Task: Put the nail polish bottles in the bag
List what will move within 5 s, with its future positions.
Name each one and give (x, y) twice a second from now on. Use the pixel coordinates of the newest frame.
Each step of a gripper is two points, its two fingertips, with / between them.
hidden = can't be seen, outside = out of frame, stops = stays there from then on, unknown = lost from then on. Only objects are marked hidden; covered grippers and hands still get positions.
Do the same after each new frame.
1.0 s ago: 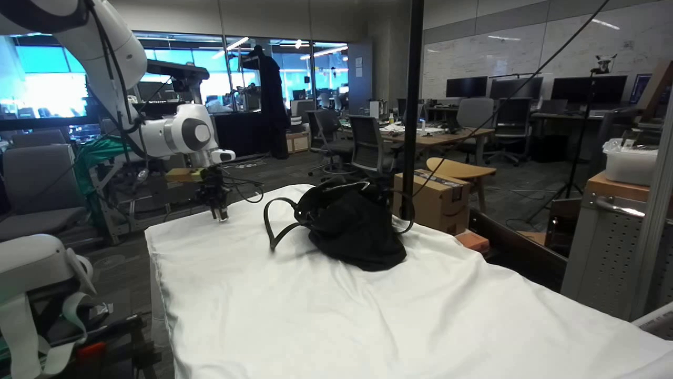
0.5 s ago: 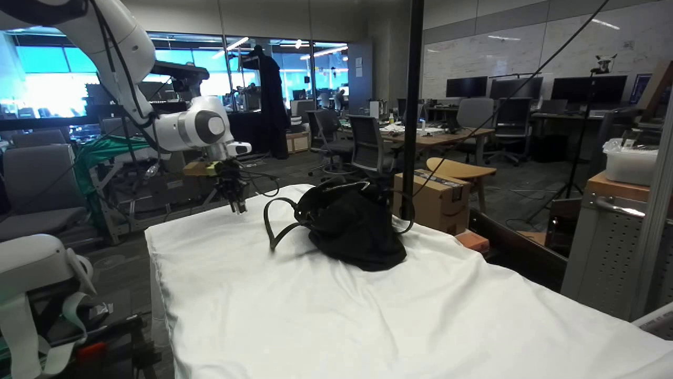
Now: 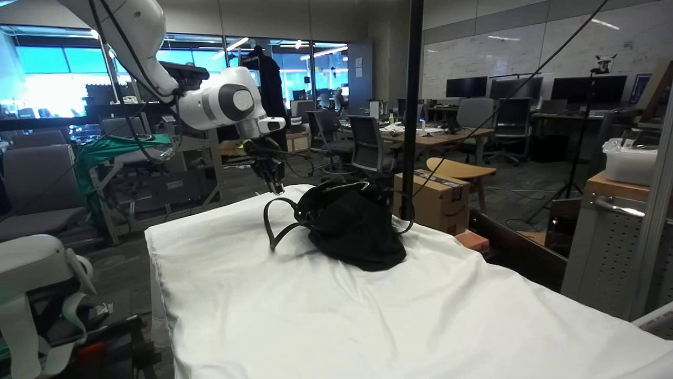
small nail polish bottle: (277, 188) (314, 176) (334, 175) (339, 180) (337, 186) (338, 191) hidden hidden hidden hidden hidden
gripper: (280, 192)/(272, 191) (318, 177)/(310, 176) (339, 177)/(331, 176) (345, 182)/(336, 181) (340, 189)/(331, 188) (342, 193)/(334, 191) (364, 194)/(352, 192) (379, 197)/(359, 193) (357, 198)/(335, 192) (297, 206)/(279, 195) (245, 214)/(231, 201)

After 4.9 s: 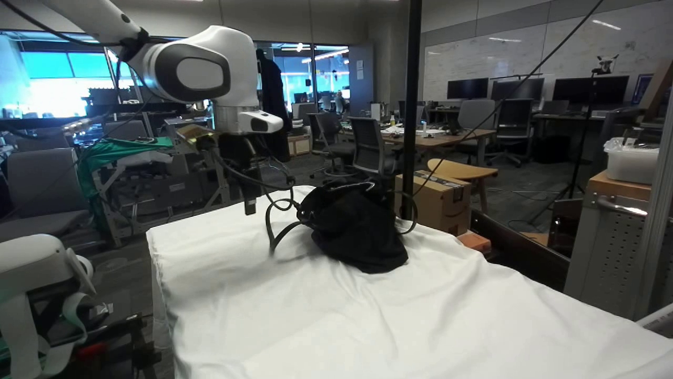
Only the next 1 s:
gripper: (252, 213)/(237, 200) (210, 211)/(197, 197) (203, 179)/(186, 170)

